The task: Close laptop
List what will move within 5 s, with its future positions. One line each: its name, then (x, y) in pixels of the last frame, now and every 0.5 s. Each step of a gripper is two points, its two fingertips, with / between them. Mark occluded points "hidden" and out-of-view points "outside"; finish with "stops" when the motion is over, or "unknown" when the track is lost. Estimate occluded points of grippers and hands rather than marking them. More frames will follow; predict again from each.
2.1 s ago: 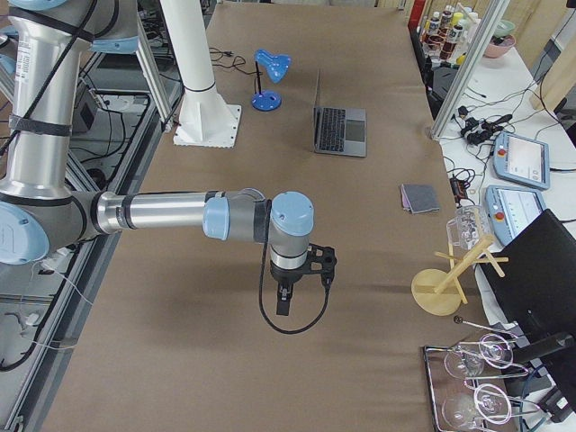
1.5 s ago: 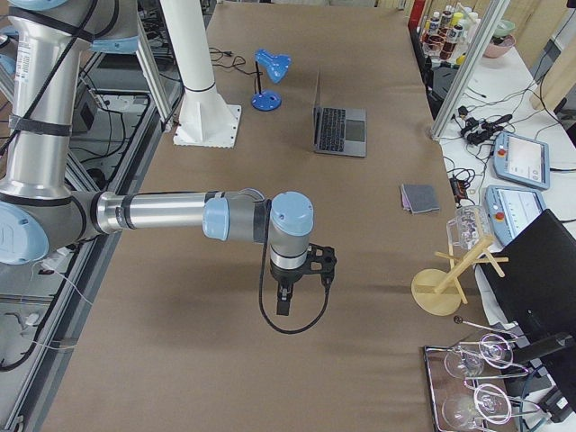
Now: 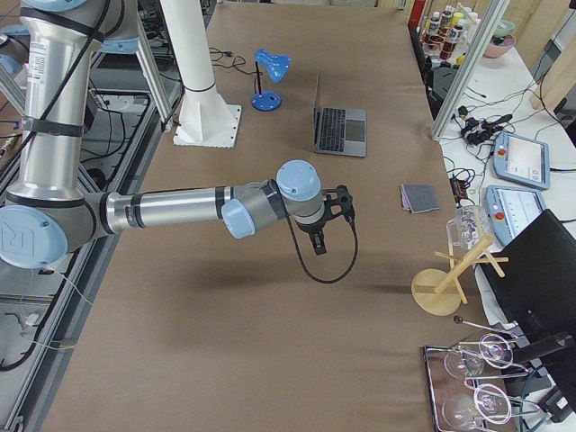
robot's left gripper: outside (353, 8)/(348, 13) (333, 34)/(333, 34) (317, 49)/(317, 49) (310, 62)/(310, 62) (305, 72)/(305, 72) (306, 75)/(306, 75) (307, 76)/(307, 76) (312, 77)/(312, 77) (321, 75)/(321, 75) (332, 80)/(332, 80)
robot's right gripper: (314, 222)/(322, 248) (309, 197)/(311, 207) (300, 175)/(300, 175) (293, 144)/(293, 144) (284, 122)/(284, 122) (285, 111)/(285, 111) (300, 115)/(300, 115) (310, 117)/(310, 117) (314, 115)/(314, 115) (325, 116)/(325, 116) (342, 122)/(342, 122)

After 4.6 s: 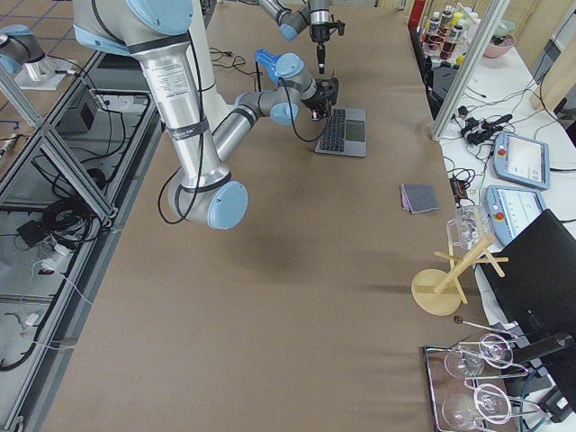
robot's left gripper: (322, 75)/(322, 75) (333, 81)/(333, 81) (345, 90)/(345, 90) (355, 97)/(355, 97) (358, 101)/(358, 101) (358, 101)/(358, 101) (355, 84)/(355, 84) (348, 56)/(347, 61) (348, 22)/(342, 31) (333, 7)/(328, 14) outside/(323, 8)
robot's right gripper: (327, 116)/(327, 116) (343, 122)/(343, 122) (349, 129)/(349, 129) (352, 139)/(352, 139) (352, 147)/(352, 147) (354, 147)/(354, 147) (364, 152)/(364, 152) (374, 175)/(375, 185) (370, 219)/(375, 243) (346, 249)/(350, 276) (306, 275)/(306, 304)

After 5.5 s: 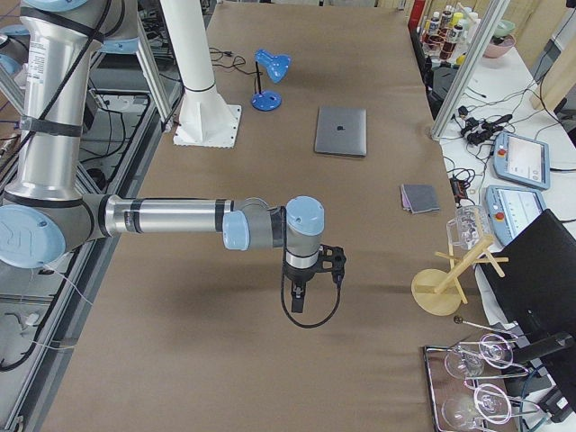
robot's right gripper: (298, 280)/(297, 309) (297, 280)/(296, 309) (295, 280)/(295, 309) (295, 276)/(295, 306) (296, 276)/(296, 305) (296, 275)/(296, 304) (294, 275)/(293, 305) (291, 275)/(289, 305) (288, 275)/(286, 305) (282, 272)/(280, 302) (285, 273)/(285, 303)

